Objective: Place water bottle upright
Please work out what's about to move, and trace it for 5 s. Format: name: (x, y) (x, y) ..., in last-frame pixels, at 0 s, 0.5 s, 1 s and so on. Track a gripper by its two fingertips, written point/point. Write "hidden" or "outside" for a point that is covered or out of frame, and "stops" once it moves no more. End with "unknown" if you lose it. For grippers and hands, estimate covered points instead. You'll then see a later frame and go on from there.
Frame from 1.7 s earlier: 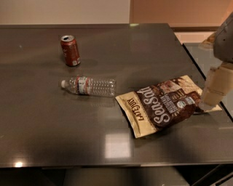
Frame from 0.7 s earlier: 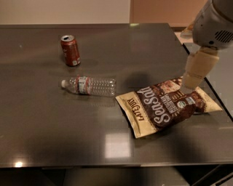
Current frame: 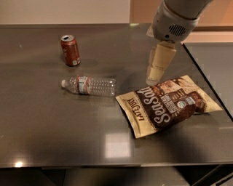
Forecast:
robot gripper with beige fingers: (151, 83)/(148, 34) (130, 85)/(129, 36) (113, 87)/(114, 39) (102, 87)/(104, 42) (94, 89)/(98, 46) (88, 93)/(92, 51) (82, 98)/(87, 58) (76, 101)/(85, 63) (73, 102)/(84, 68) (76, 98)/(83, 74) (78, 94)/(82, 81)

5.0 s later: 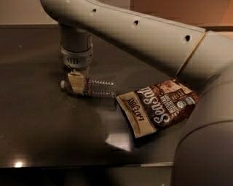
clear plastic water bottle: (90, 88) (100, 68) (107, 49) (107, 39) (106, 37) (103, 39) (101, 41) (98, 43) (96, 44) (94, 47) (92, 52)
robot gripper with beige fingers: (78, 94)/(82, 81) (89, 71)/(94, 61) (98, 49)/(101, 40) (98, 37)/(102, 30) (97, 34)/(100, 27) (95, 35)/(98, 28) (93, 38)/(97, 30) (92, 40)/(96, 32) (90, 42)/(94, 34) (87, 45)/(92, 37) (86, 49)/(91, 41)

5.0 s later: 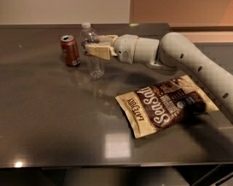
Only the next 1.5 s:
clear plastic water bottle: (92, 52) (91, 53) (92, 55) (94, 57)
robot gripper with beige fingers: (86, 49)/(91, 41) (85, 51)/(90, 43) (84, 57)/(95, 42) (82, 64)/(102, 38)

